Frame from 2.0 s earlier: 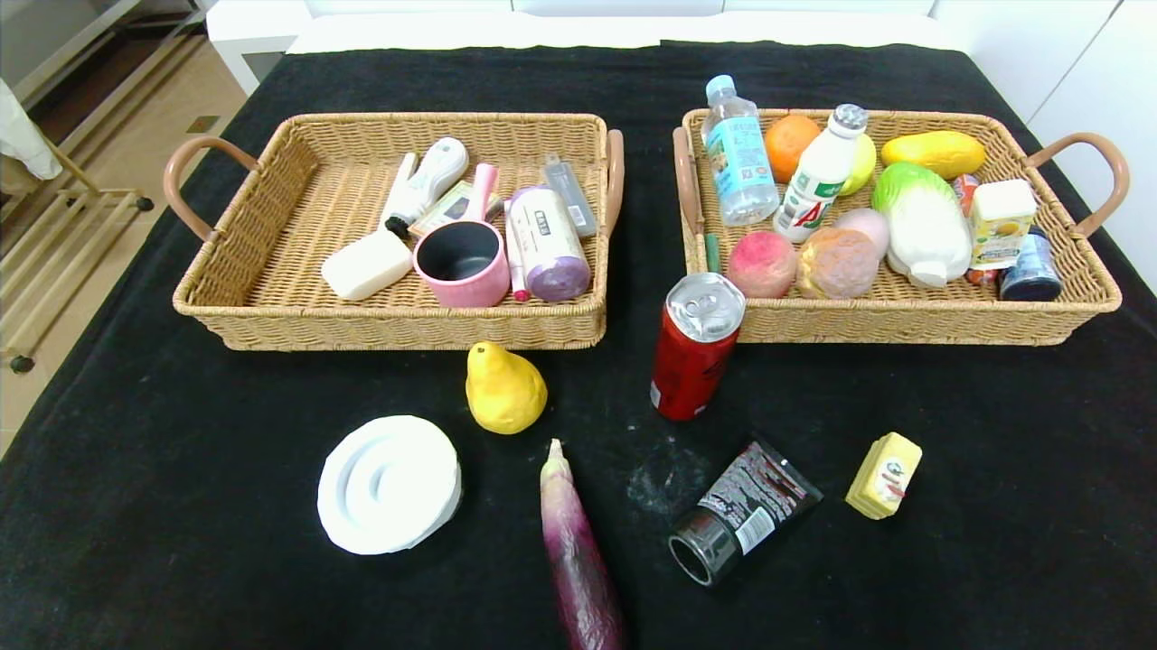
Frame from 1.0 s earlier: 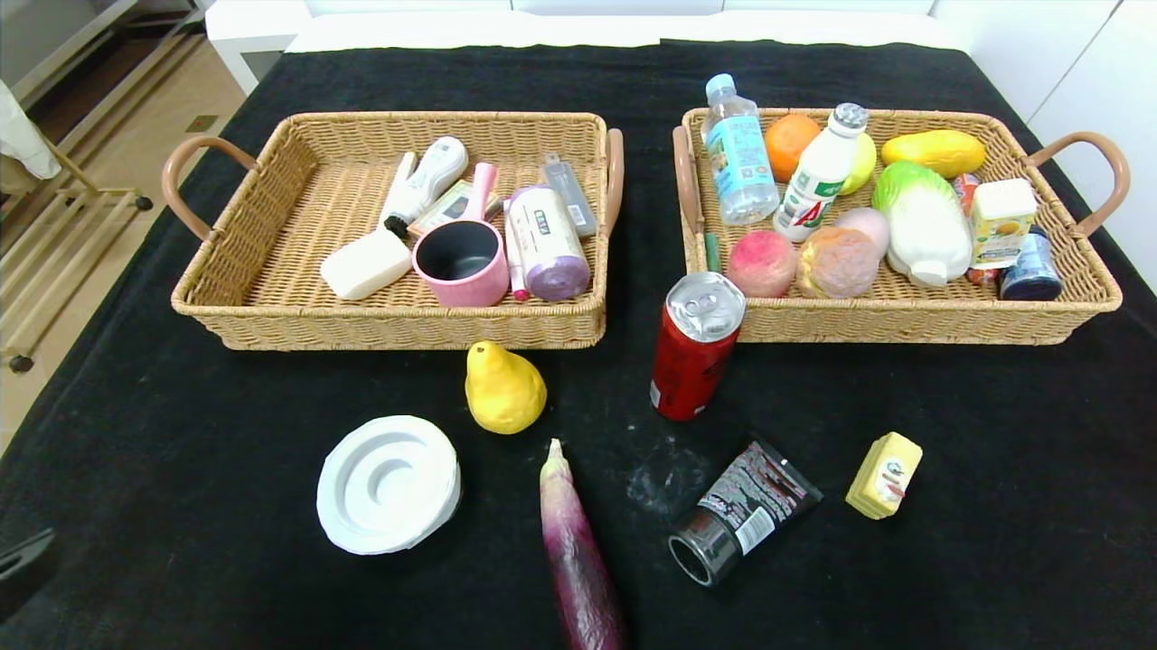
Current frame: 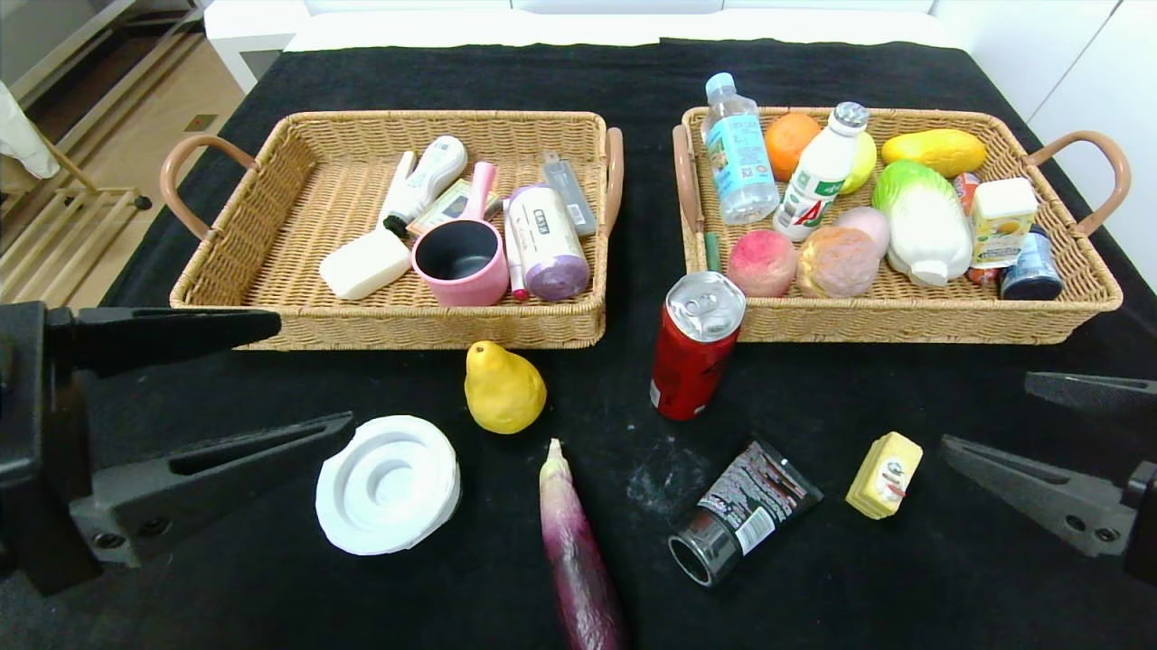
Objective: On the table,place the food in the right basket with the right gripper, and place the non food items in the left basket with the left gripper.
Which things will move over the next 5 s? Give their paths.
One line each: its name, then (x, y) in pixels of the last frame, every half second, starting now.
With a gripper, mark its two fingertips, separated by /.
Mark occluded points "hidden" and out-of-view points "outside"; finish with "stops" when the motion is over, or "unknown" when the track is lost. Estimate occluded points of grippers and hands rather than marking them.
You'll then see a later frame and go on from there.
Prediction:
left gripper: (354, 421)/(282, 323) (424, 412)/(351, 311) (431, 413)/(357, 310) (422, 417)/(348, 311) (414, 421)/(338, 312) stops
right gripper: (942, 446)/(1025, 383) (862, 449)/(941, 380) (800, 439)/(881, 371) (743, 426)/(827, 362) (685, 413)/(774, 352) (652, 386)/(743, 333) (624, 360)/(718, 314) (618, 345)/(712, 302) (620, 340)/(712, 299) (628, 334)/(710, 297) (635, 328)/(709, 295)

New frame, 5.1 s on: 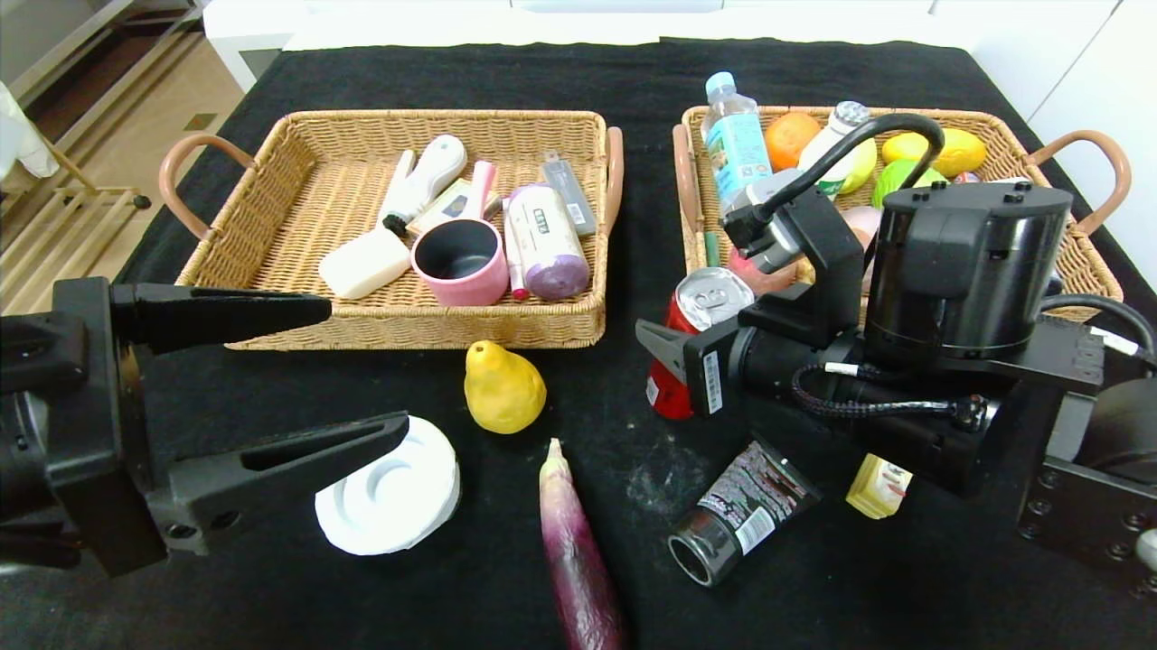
red soda can: (698, 343) (704, 322) (745, 256) (864, 143) (919, 99) (914, 113) (885, 138) (846, 174) (837, 182) stops
right gripper: (636, 327)/(709, 294) (641, 302)/(713, 270) (676, 233)/(754, 200) (810, 109)/(883, 87) (879, 62)/(946, 46) (882, 72)/(944, 55) (869, 82)/(928, 64) (863, 88)/(937, 67) (860, 105)/(937, 83) (867, 163)/(940, 140) (878, 234)/(946, 211)

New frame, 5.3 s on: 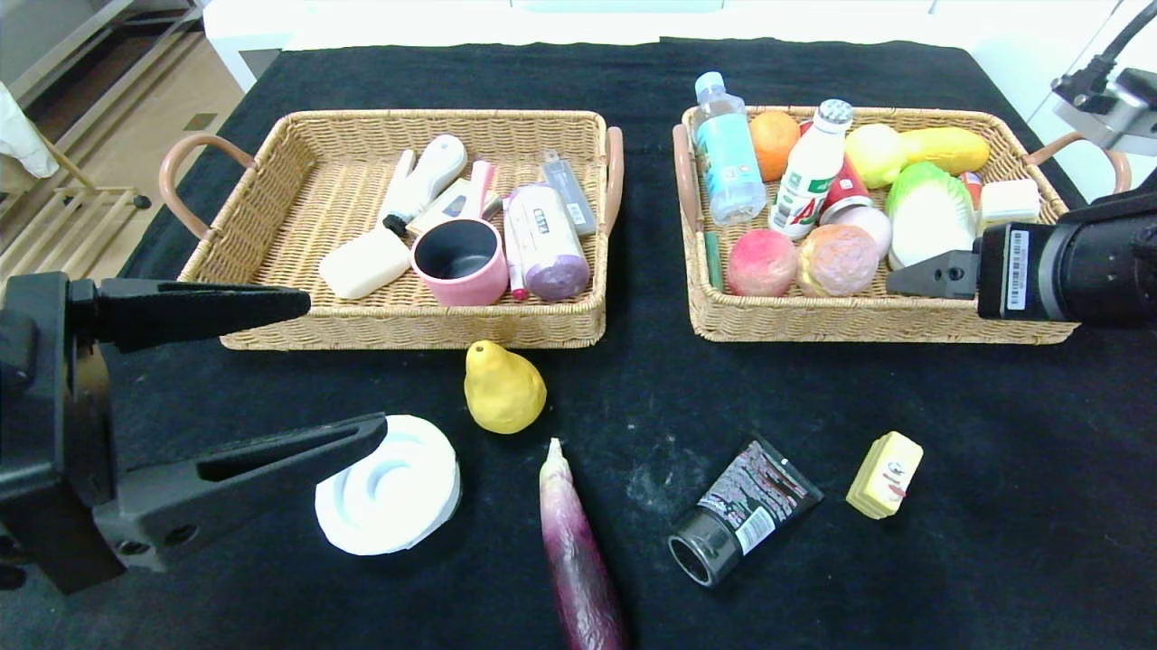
small yellow carton: (884, 475) (884, 475) (884, 475) (884, 475) (884, 475) (886, 478) (888, 480) (888, 480) (899, 468) (920, 399) (941, 310)
right gripper: (886, 282)/(949, 258) (871, 368)/(949, 358) (841, 423)/(941, 436) (825, 443)/(937, 466) (818, 454)/(932, 480) (840, 464)/(919, 484) (859, 471)/(909, 486) (860, 473)/(909, 486) (870, 461)/(922, 475) (891, 393)/(946, 406) (917, 302)/(971, 312)

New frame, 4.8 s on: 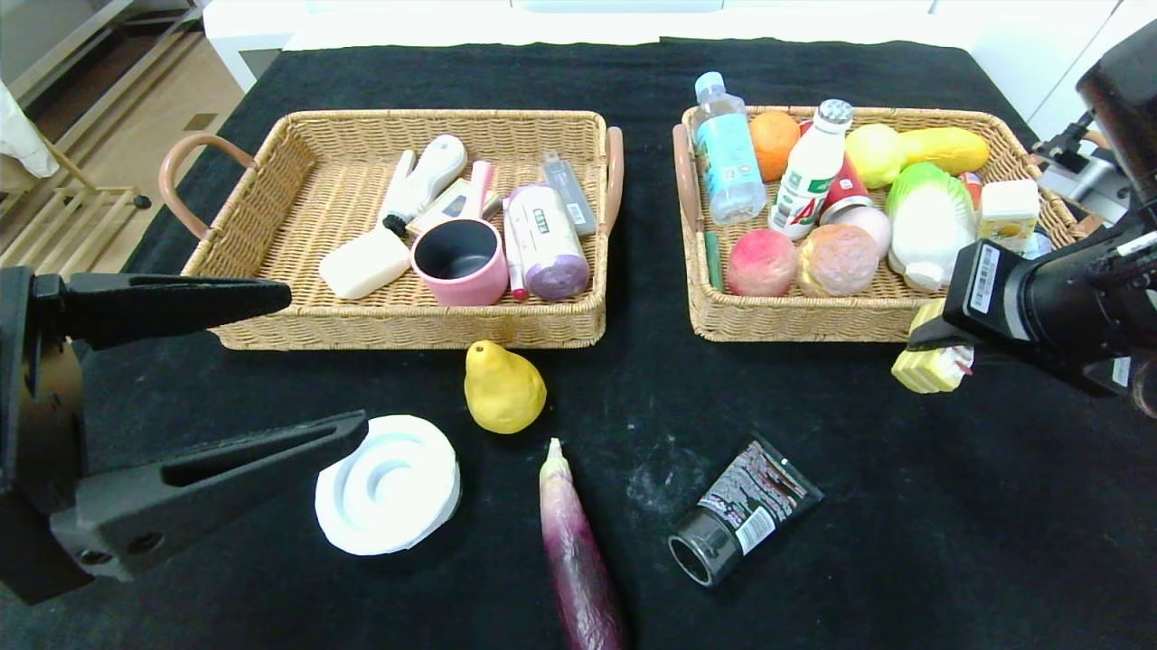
small yellow carton: (935, 347) (948, 255) (936, 204) (923, 159) (906, 159) (877, 205) (843, 202) stops
right gripper: (906, 341)/(962, 352) (931, 243)/(981, 251) (919, 195)/(964, 204) (904, 154)/(944, 165) (886, 157)/(926, 168) (864, 149)/(939, 180) (851, 147)/(941, 176) (856, 159)/(940, 162) (876, 195)/(952, 177) (905, 258)/(975, 231) (931, 342)/(996, 305)

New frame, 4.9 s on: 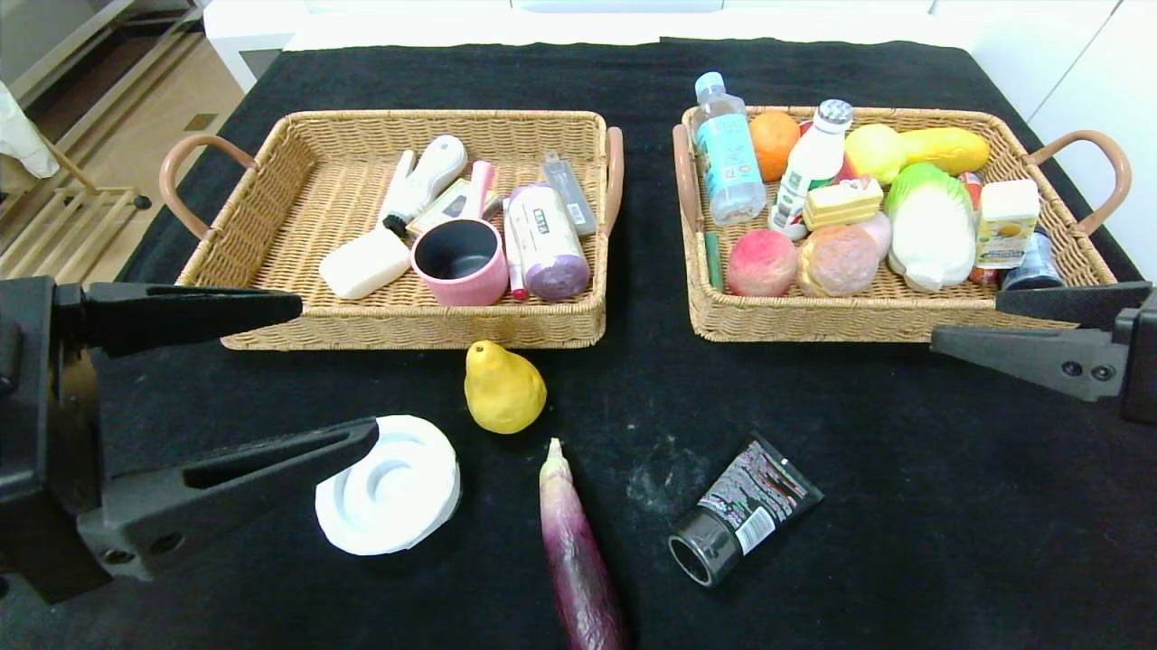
left gripper: (378, 428)/(304, 305) (382, 436)/(308, 317) (364, 457)/(281, 358) (336, 486)/(238, 413) (343, 498)/(280, 471) (364, 499)/(302, 489) (385, 499)/(308, 495) (400, 491)/(315, 499) (407, 491)/(322, 502) (389, 493)/(338, 501) (369, 495)/(350, 499)
right gripper: (931, 338)/(996, 302) (934, 370)/(996, 327) (939, 383)/(1000, 336) (945, 386)/(1005, 336) (954, 385)/(1012, 333) (959, 385)/(1017, 332) stops

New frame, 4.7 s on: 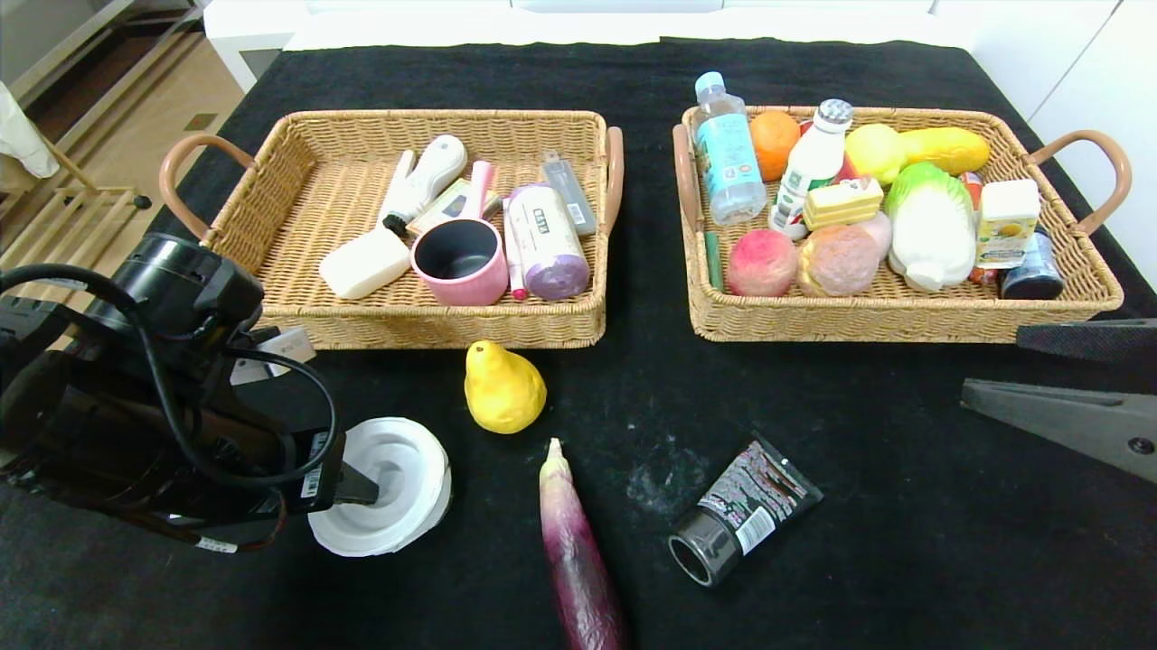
white round dish: (380, 486) (371, 492) (374, 493) (364, 444) (352, 388) (334, 308) (310, 201) (302, 162) (307, 177) (305, 219) (304, 234)
left gripper: (378, 495)/(345, 500) (364, 495)/(352, 498) (365, 495)/(354, 498) (355, 448)/(345, 451) (344, 394)/(335, 397) (327, 317)/(318, 321) (304, 216)/(295, 219) (300, 177)/(291, 180) (304, 188)/(295, 191) (315, 185)/(274, 208) (322, 179)/(262, 212)

